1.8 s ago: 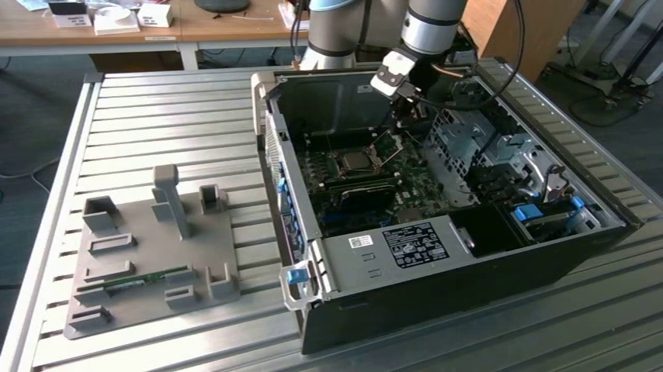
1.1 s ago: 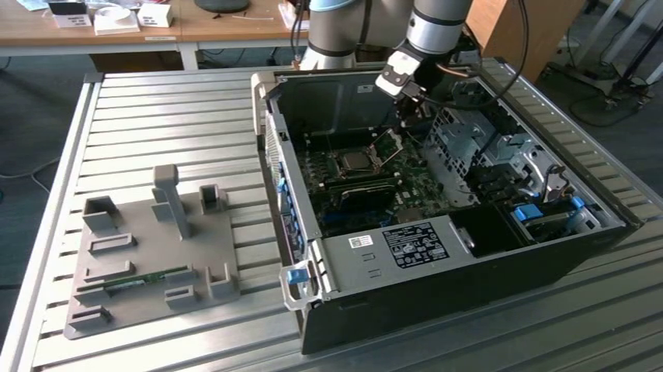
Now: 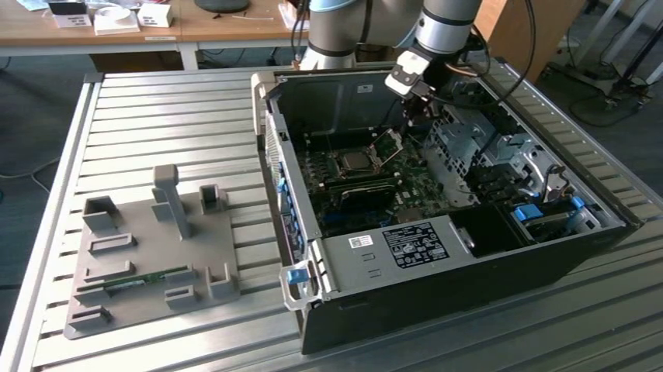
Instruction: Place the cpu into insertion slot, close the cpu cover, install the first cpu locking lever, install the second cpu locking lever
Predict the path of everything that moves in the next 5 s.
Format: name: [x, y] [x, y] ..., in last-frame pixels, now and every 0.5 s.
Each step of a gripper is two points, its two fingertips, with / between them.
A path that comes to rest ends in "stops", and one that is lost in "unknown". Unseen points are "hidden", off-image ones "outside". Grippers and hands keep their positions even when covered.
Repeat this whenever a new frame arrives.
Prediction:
gripper: [408, 133]/[408, 133] [410, 133]/[410, 132] [410, 133]/[410, 133] [409, 135]/[409, 135] [408, 137]/[408, 137] [408, 138]/[408, 138] [405, 139]/[404, 139] [399, 140]/[399, 140] [397, 141]/[397, 140] [395, 141]/[395, 141] [391, 142]/[391, 142]

